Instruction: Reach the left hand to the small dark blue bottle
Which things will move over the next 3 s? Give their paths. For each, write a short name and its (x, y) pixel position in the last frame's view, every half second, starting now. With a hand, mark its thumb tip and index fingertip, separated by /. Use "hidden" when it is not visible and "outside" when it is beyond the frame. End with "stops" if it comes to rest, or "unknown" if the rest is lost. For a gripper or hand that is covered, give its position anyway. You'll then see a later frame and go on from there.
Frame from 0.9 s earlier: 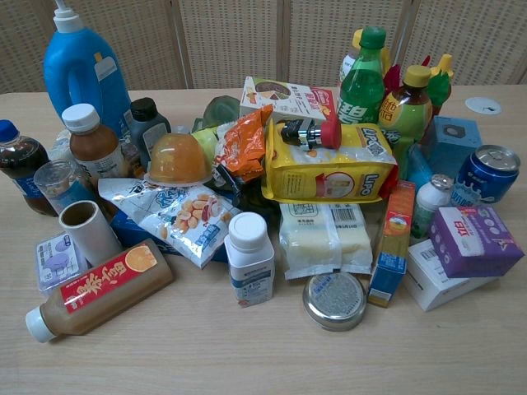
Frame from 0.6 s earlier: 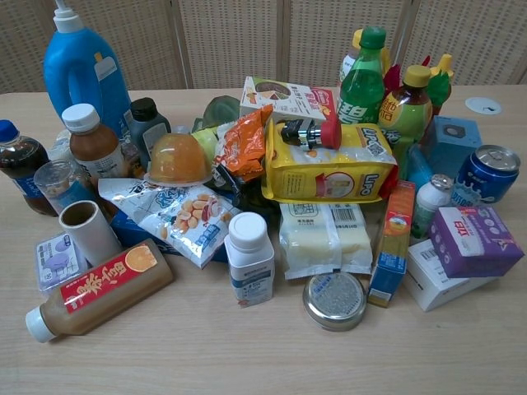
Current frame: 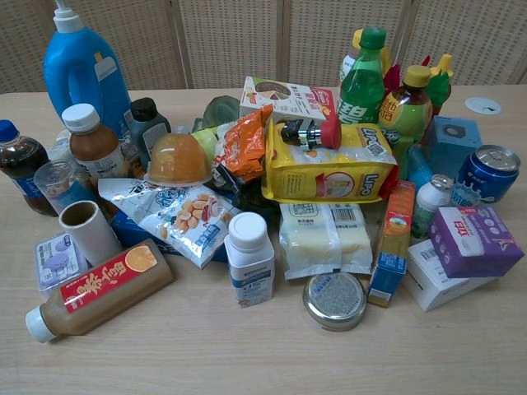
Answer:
small cola bottle with blue cap: (27, 168) (27, 168) (27, 168) (27, 168) (22, 171) (13, 146) (6, 105)
left robot hand: outside outside outside (32, 184)/(17, 105) (33, 186)/(20, 133) (28, 153)/(15, 121) (20, 103)/(3, 80)

